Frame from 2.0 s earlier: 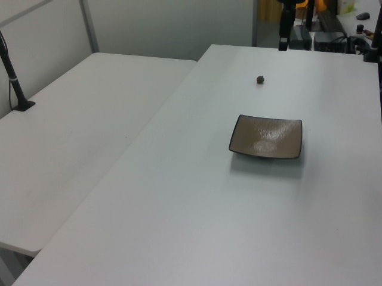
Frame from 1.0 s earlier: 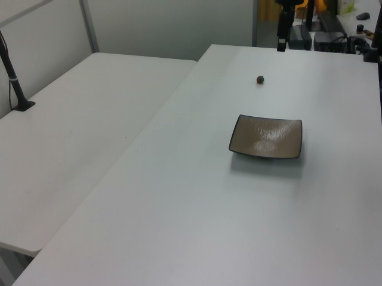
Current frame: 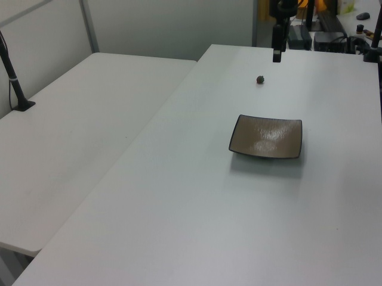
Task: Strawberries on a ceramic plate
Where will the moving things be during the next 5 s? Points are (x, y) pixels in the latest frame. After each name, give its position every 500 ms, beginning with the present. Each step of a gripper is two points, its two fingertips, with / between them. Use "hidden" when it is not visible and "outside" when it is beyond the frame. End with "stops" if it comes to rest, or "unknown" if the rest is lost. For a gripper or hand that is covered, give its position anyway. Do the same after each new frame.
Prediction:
small red strawberry: (260, 80) (260, 80) (260, 80) (260, 80) (260, 80) (260, 80) (260, 80) (260, 80) (259, 79) (259, 67) (268, 53)
gripper: (282, 52)/(277, 62) (283, 41)/(274, 49) (283, 33)/(271, 40) (280, 45)/(267, 52) (274, 55)/(261, 62) (268, 61)/(255, 68) (267, 70)/(254, 77) (265, 77)/(254, 85) (261, 80)/(256, 83) (260, 68)/(255, 71) (270, 53)/(266, 56)

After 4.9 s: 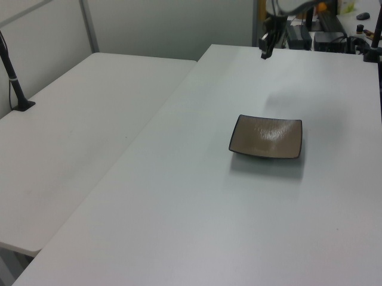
small red strawberry: (267, 54) (274, 45) (279, 60) (283, 82) (276, 101) (267, 124) (265, 134) (264, 139) stops
gripper: (268, 56)/(264, 59) (275, 46)/(272, 49) (278, 57)/(276, 61) (283, 85)/(283, 89) (276, 105)/(277, 109) (266, 126)/(266, 131) (265, 133)/(265, 141) (266, 120)/(267, 133) (281, 63)/(277, 74) (296, 43)/(288, 52) (296, 43)/(288, 53)

